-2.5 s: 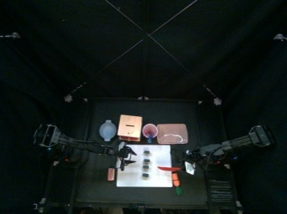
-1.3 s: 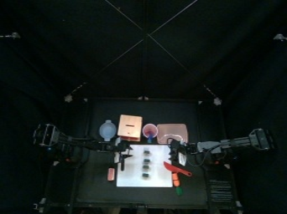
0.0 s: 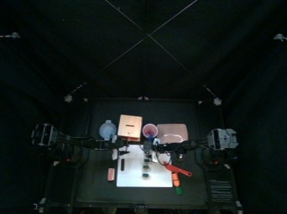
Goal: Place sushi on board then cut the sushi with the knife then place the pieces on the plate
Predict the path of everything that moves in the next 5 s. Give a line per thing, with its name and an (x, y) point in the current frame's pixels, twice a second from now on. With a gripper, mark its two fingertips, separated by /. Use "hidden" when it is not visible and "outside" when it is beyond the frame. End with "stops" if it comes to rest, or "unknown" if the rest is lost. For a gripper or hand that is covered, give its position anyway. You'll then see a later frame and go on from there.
sushi roll piece: (147, 153) (150, 152) (157, 145) (163, 135) stops
sushi roll piece: (147, 161) (147, 161) (147, 161) (147, 161) (147, 161) (147, 161) (147, 161) (147, 161) (151, 158) (161, 147) (171, 136)
robot's right gripper: (145, 158)/(146, 148) (144, 156)/(145, 151) (155, 151)/(156, 146) (160, 137)/(162, 132) (160, 136)/(164, 130) (154, 154)/(155, 146) (147, 163)/(148, 155) (145, 165)/(146, 157) (146, 163)/(146, 158) (162, 145)/(164, 141) (168, 138)/(171, 135)

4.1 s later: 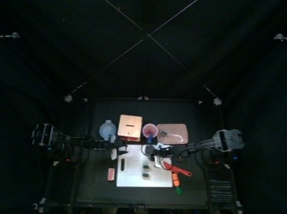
sushi roll piece: (152, 158) (164, 144) (171, 136) stops
sushi roll piece: (146, 168) (146, 168) (146, 168) (146, 168) (146, 168) (146, 168) (146, 167) (153, 158) (167, 136) (172, 132) (175, 132)
robot's right gripper: (148, 161)/(149, 156) (166, 141)/(168, 137) (168, 139)/(171, 135) (166, 138)/(169, 131) (153, 160)/(154, 151) (147, 171)/(147, 162) (144, 171)/(145, 163) (149, 164)/(150, 158) (164, 139)/(166, 135) (173, 133)/(176, 129) (173, 134)/(177, 129)

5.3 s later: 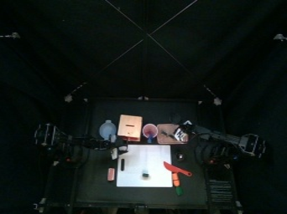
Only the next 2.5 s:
sushi roll piece: (146, 176) (146, 176) (146, 176) (146, 176) (149, 170) (163, 153)
robot's right gripper: (172, 134)/(176, 129) (157, 161)/(158, 153) (149, 176)/(149, 166) (144, 181)/(144, 170) (145, 176)/(145, 169) (162, 152)/(164, 147)

